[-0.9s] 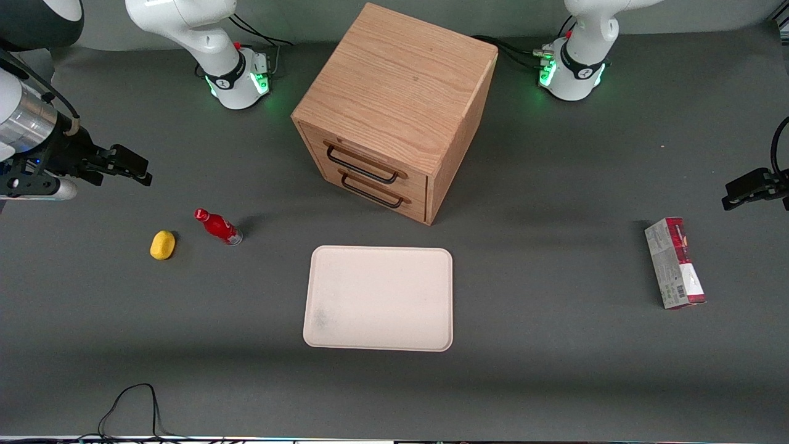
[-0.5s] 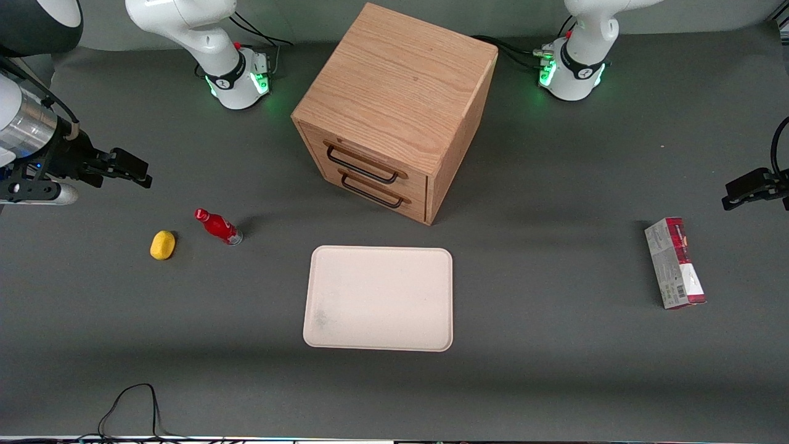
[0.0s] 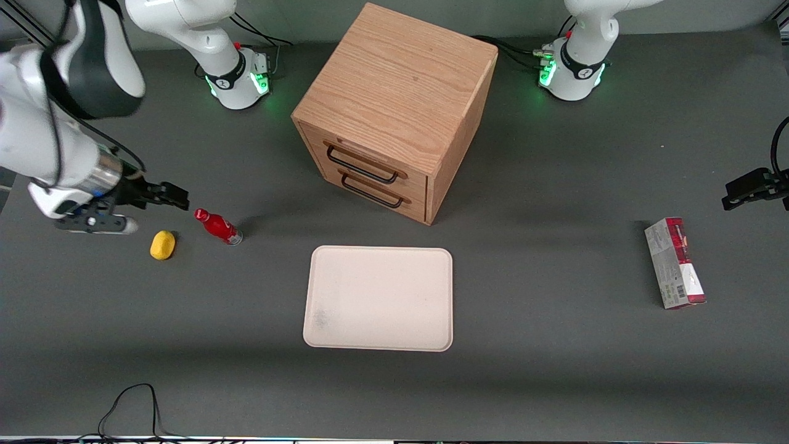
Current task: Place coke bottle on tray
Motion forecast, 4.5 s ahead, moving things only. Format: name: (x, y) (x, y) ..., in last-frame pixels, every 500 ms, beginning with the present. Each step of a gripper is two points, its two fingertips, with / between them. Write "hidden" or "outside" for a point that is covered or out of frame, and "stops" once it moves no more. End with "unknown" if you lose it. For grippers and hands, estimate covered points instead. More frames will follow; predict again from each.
red coke bottle: (218, 227) (218, 227) (218, 227) (219, 229) (204, 224) (200, 229) (269, 273) (307, 306) (322, 323) (322, 323)
gripper: (150, 206)/(189, 208) (192, 214)/(224, 215) (195, 219)/(225, 219) (206, 221)/(217, 221) (185, 219)/(199, 218) (152, 212)/(170, 210) (253, 267)/(269, 262) (307, 313)/(321, 308) (302, 320)/(328, 313) (259, 301)/(300, 295)

